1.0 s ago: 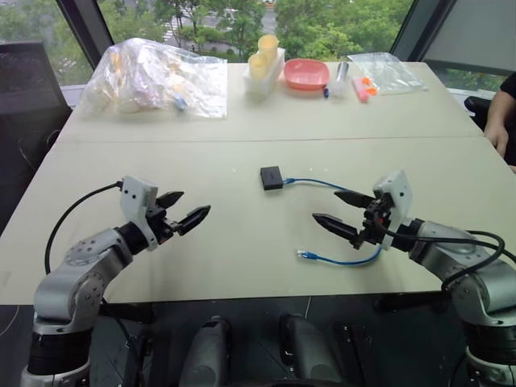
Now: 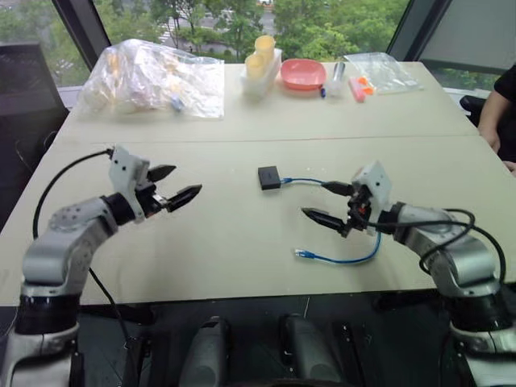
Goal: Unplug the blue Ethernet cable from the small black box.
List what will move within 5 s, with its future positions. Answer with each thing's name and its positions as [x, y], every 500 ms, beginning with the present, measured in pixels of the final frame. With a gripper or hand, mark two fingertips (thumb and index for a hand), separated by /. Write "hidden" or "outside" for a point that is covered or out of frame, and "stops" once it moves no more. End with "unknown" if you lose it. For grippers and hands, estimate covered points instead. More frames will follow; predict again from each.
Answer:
small black box: [270, 178] [270, 178] [269, 177] [266, 168] [263, 156] [260, 143] [247, 136] [250, 135] stops
blue Ethernet cable: [338, 222] [338, 222] [337, 222] [332, 222] [330, 217] [327, 211] [314, 207] [325, 202] [325, 202] [329, 202] [333, 203]
left gripper: [177, 167]/[202, 185] [194, 173]/[207, 200] [190, 172]/[206, 197] [197, 162]/[212, 185] [229, 148]/[239, 161] [261, 134]/[265, 138] [246, 131]/[248, 128] [248, 129]/[251, 124] stops
right gripper: [321, 185]/[301, 209] [282, 167]/[271, 192] [286, 173]/[278, 193] [279, 175]/[278, 179] [278, 162]/[276, 167] [276, 150]/[275, 156] [307, 152]/[284, 176] [272, 155]/[269, 146] [269, 150]/[267, 143] [269, 146]/[267, 140] [271, 144]/[269, 139]
hand on the right: [503, 162]/[510, 173] [505, 163]/[512, 173] [500, 160]/[508, 172] [494, 157]/[503, 168] [495, 155]/[504, 168] stops

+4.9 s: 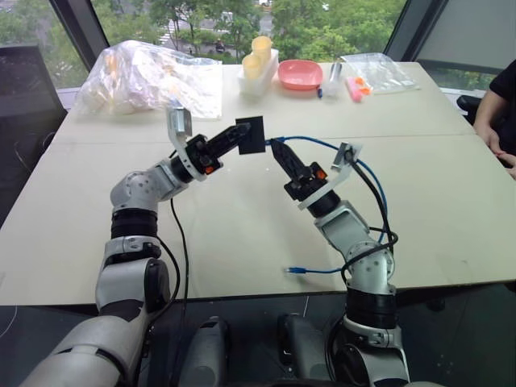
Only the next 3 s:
small black box: [251, 135] [252, 137] [256, 133] [256, 135] [247, 139] [256, 151] [278, 156]
blue Ethernet cable: [335, 202] [323, 206] [327, 205] [329, 205] [328, 206] [364, 216] [351, 231]
left gripper: [249, 129]/[251, 124] [251, 131]/[253, 126] [252, 127]/[255, 122] [253, 128]/[255, 123] [245, 132]/[248, 127] [256, 150]/[257, 144] [280, 158]/[278, 152]
right gripper: [272, 143]/[271, 139] [265, 146]/[263, 141] [271, 139]/[268, 134] [273, 140]/[272, 135] [272, 142]/[272, 137] [329, 154]/[329, 148] [331, 173]/[304, 184]

